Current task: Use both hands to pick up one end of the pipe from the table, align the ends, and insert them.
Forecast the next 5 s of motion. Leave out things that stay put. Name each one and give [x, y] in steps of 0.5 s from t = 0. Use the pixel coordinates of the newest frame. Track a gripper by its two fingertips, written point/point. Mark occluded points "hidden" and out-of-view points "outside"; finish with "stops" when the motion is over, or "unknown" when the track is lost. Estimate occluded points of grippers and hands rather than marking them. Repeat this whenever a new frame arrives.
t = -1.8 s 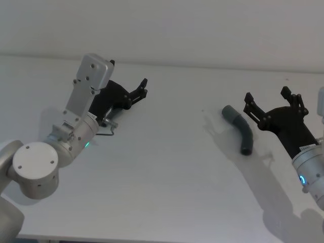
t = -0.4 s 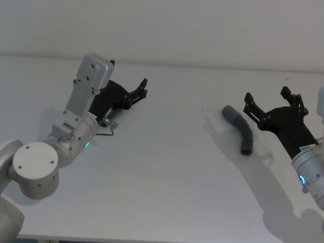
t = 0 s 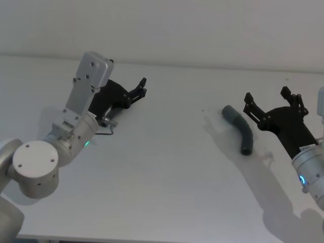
robot's left gripper: [113, 62]/[144, 81] [107, 61]/[138, 79] [103, 60]/[132, 81] [101, 72]/[129, 92] [99, 83]/[126, 100] [103, 88]/[127, 106] [107, 89]/[130, 108] [107, 93]/[130, 111] [110, 96]/[127, 110] [114, 101]/[121, 107] [114, 101]/[121, 107]

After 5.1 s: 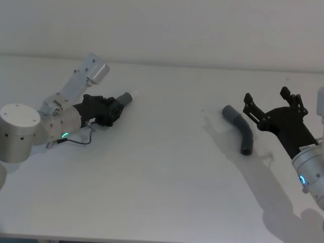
gray corrugated pipe with white connector: [116, 106] [116, 106] [116, 106] [116, 106] [116, 106] [116, 106] [116, 106] [116, 106] [118, 103] [121, 97] [126, 87]
curved gray corrugated pipe: [242, 127] [242, 127] [242, 127] [242, 127] [242, 127] [242, 127] [242, 127] [238, 128] [235, 127] [233, 123] [231, 115]
robot's left gripper: [114, 101]/[121, 107] [114, 101]/[121, 107] [114, 101]/[121, 107] [114, 101]/[121, 107] [114, 101]/[121, 107] [114, 101]/[121, 107] [114, 101]/[121, 107] [114, 101]/[121, 107] [114, 101]/[121, 107] [115, 98]/[122, 104] [122, 81]/[129, 88]
robot's right gripper: [247, 95]/[282, 88] [237, 104]/[271, 95] [231, 107]/[263, 100] [227, 111]/[258, 106] [222, 121]/[252, 114] [221, 127]/[251, 120] [222, 127]/[249, 120] [229, 125]/[242, 122] [233, 125]/[239, 124] [232, 125]/[238, 123] [228, 111]/[233, 110]

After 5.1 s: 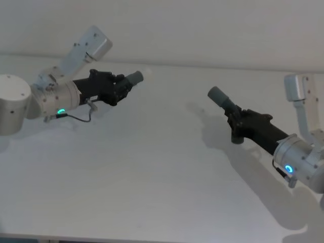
gray corrugated pipe with white connector: [127, 84] [132, 80] [138, 82] [144, 89] [150, 100] [151, 109] [150, 111] [152, 110] [153, 110] [153, 112] [152, 115]
curved gray corrugated pipe: [230, 112] [235, 107] [235, 109] [230, 116] [226, 126] [227, 133] [228, 135] [224, 135] [223, 135] stops
robot's left gripper: [124, 78]/[130, 86] [130, 71]/[135, 80] [133, 76]/[136, 86] [141, 81]/[142, 93] [151, 92]/[150, 104] [151, 101]/[149, 113] [151, 104]/[148, 116] [153, 103]/[151, 115] [154, 102]/[152, 115] [154, 105]/[151, 117] [153, 109]/[150, 122]
robot's right gripper: [227, 108]/[233, 107] [232, 101]/[237, 98] [233, 106]/[236, 102] [227, 115]/[230, 110] [221, 126]/[225, 120] [223, 133]/[226, 127] [224, 135]/[227, 129] [220, 135]/[224, 130] [218, 135]/[222, 130] [218, 134]/[222, 128] [220, 131]/[223, 126]

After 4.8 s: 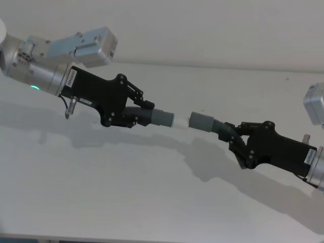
gray corrugated pipe with white connector: [152, 116] [153, 113] [154, 109] [152, 111] [151, 113] [149, 115] stops
curved gray corrugated pipe: [224, 132] [222, 134] [219, 142] [219, 143] [224, 144] [228, 145] [228, 146] [227, 148] [226, 147] stops
robot's left gripper: [153, 109]/[150, 121] [154, 106]/[151, 118] [155, 100]/[152, 113] [153, 103]/[150, 116] [151, 107]/[147, 119] [150, 107]/[147, 120] [152, 108]/[149, 120] stops
robot's right gripper: [220, 132]/[223, 126] [217, 134]/[220, 129] [213, 142]/[217, 137] [215, 143]/[219, 137] [222, 139]/[225, 134] [224, 144]/[227, 139] [224, 146]/[226, 141] [222, 148]/[225, 142] stops

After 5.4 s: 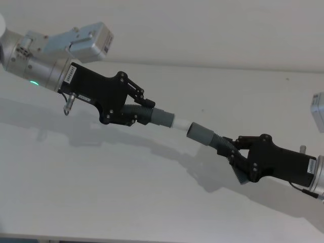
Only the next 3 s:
curved gray corrugated pipe: [222, 147] [222, 146] [221, 145] [219, 143] [218, 142] stops
robot's left gripper: [154, 108]/[150, 120] [155, 108]/[151, 120] [154, 110]/[150, 123] [152, 113]/[147, 125] [154, 111]/[149, 124] [159, 109]/[154, 121] [161, 107]/[156, 120]
robot's right gripper: [218, 147]/[221, 141] [217, 146]/[220, 140] [217, 144]/[220, 139] [216, 141]/[219, 136] [213, 141]/[216, 135] stops

